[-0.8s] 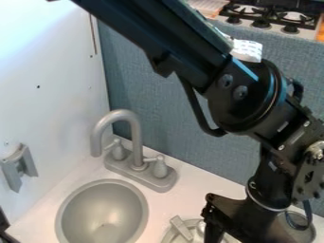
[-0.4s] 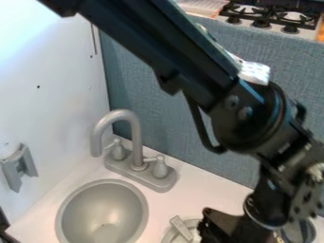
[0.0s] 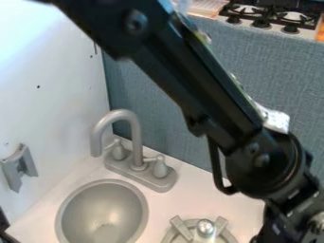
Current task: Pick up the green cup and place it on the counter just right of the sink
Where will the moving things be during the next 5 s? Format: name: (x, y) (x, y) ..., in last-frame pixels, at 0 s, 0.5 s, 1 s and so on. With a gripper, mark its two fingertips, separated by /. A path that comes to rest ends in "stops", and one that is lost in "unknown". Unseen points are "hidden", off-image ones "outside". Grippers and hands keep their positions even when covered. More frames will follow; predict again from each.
green cup: hidden hidden hidden hidden hidden hidden (155, 200) (157, 203) (152, 202) (156, 206) (157, 210)
black robot gripper: outside outside outside outside outside outside (162, 206)/(174, 212) (165, 208)/(176, 211) (159, 205)/(170, 206) (161, 208)/(178, 207) (156, 208)/(187, 200)

